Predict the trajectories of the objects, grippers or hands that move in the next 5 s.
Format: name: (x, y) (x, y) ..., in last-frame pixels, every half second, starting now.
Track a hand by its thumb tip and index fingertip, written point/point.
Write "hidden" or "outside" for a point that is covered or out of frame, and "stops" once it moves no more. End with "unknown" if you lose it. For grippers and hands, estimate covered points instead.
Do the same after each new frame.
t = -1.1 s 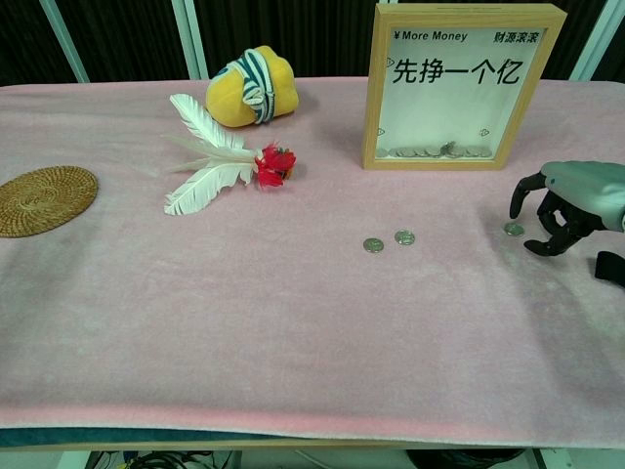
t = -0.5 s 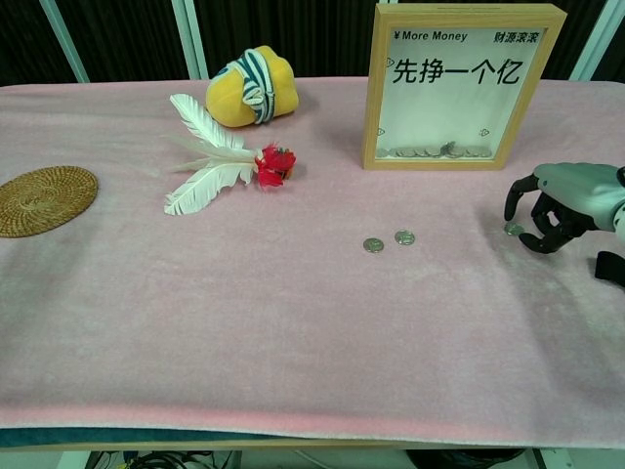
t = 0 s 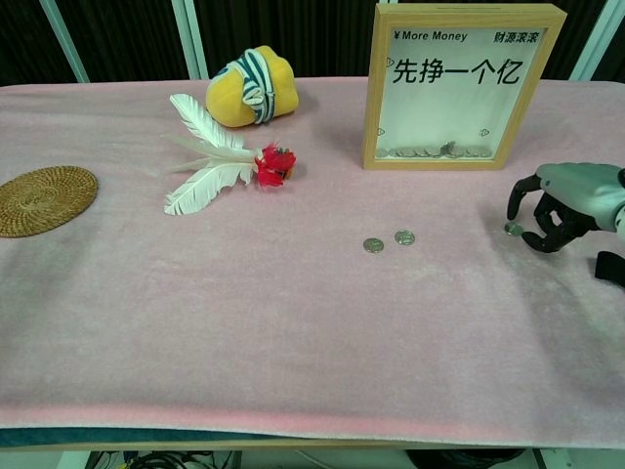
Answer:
silver coin: (514, 229) (514, 229) (514, 229) (514, 229) (514, 230) (514, 228) (516, 230) (515, 223) (513, 227) (509, 213) (501, 137)
five-fingered robot hand: (524, 235)/(511, 217) (526, 236)/(514, 219) (526, 238)/(514, 221) (523, 239)/(510, 224) (522, 241)/(509, 227) (520, 240)/(509, 227) (514, 235)/(511, 230) (515, 227)/(513, 221) (514, 230)/(514, 224) (509, 217)/(509, 210) (502, 139)/(502, 131)

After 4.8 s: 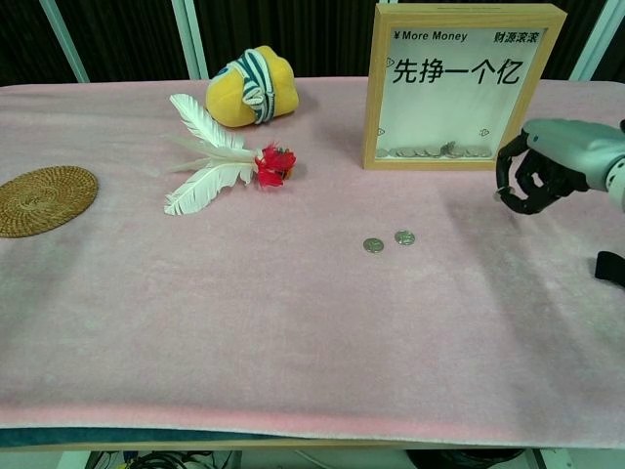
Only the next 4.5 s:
silver coin: (504, 191) (497, 57) hidden hidden (459, 1) (462, 1) (467, 2) (472, 3) hidden hidden
five-fingered robot hand: (504, 194)/(504, 188) (499, 56)/(498, 47) outside outside (463, 1)/(462, 0) (465, 3)/(464, 0) (470, 4)/(469, 0) (475, 4)/(472, 0) (482, 8)/(476, 0) outside

